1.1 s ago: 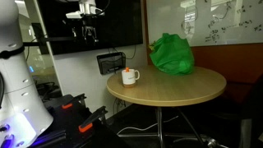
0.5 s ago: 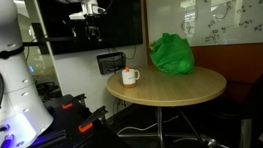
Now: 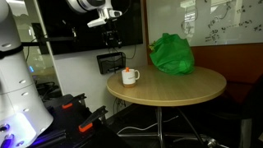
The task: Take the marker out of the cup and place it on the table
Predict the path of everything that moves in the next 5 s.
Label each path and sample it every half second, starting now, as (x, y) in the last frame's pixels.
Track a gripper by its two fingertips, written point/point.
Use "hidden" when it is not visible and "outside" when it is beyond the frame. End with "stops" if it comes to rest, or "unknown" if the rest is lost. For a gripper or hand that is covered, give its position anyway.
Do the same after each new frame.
orange marker: (129, 76) (129, 76) (129, 76) (129, 76) (129, 76) (129, 76) (129, 76) (129, 75) (129, 72) (126, 71) (122, 70)
gripper: (120, 48)/(110, 48) (130, 57)/(120, 58) (131, 57)/(120, 58) (133, 61)/(121, 62) (130, 65)/(123, 66) (130, 70)/(123, 70) (131, 69)/(125, 70) (131, 72)/(125, 73) (130, 74)/(127, 74) (131, 66)/(129, 66) (123, 58)/(120, 58)

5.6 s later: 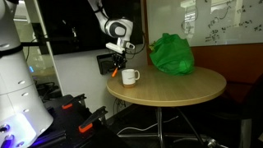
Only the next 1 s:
orange marker: (117, 70) (124, 73) (131, 76)
gripper: (118, 69)/(116, 68) (126, 71)/(125, 70) (134, 68)/(131, 66)

